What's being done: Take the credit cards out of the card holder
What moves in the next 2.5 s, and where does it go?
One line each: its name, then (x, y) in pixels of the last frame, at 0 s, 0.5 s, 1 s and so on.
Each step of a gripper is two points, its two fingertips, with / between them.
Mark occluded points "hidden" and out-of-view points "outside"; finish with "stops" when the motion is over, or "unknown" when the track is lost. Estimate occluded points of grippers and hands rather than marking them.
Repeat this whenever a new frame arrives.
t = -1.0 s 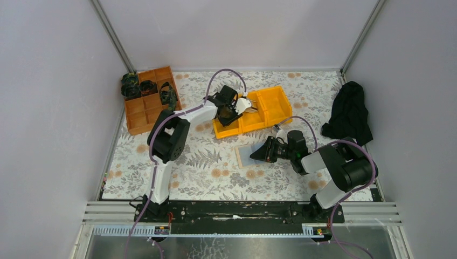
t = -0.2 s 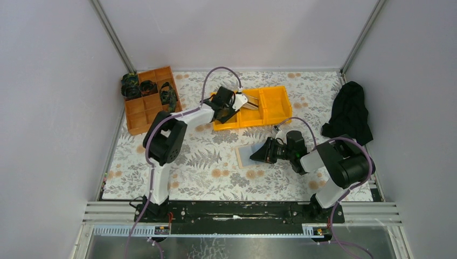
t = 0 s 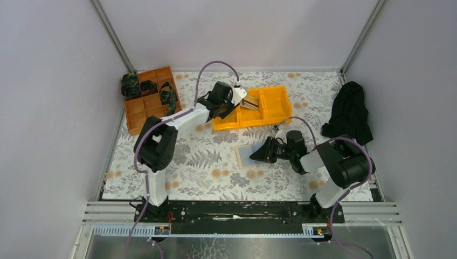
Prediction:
robot's left gripper: (222, 106)/(227, 111) (223, 96)/(236, 103) (221, 123)/(234, 126) (208, 127)/(225, 128) (209, 131)/(225, 131) (209, 133)/(225, 133)
robot's right gripper: (250, 157)/(251, 157) (254, 150)/(257, 150) (267, 148)/(268, 148) (260, 147)/(275, 144) (265, 142)/(285, 140) (266, 143)/(286, 141)

